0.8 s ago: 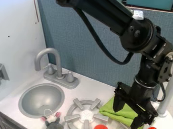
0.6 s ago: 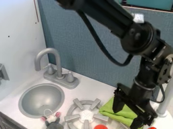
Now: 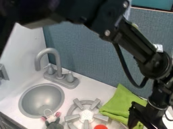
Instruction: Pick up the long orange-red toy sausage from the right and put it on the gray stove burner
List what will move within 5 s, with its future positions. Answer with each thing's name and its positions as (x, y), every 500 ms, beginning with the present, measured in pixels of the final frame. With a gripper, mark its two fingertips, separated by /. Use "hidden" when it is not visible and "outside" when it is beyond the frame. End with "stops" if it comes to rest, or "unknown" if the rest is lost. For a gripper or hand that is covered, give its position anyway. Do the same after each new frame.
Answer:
orange-red toy sausage: hidden hidden hidden hidden hidden (98, 105) (93, 107) (88, 109) (84, 111) (84, 112) (84, 113)
black robot gripper: (130, 128)/(149, 128) outside outside outside outside (85, 115)/(99, 119) (81, 117)/(96, 120) (78, 120)/(92, 121) (74, 123)/(89, 121) (81, 114)/(101, 117) (85, 109)/(109, 114)

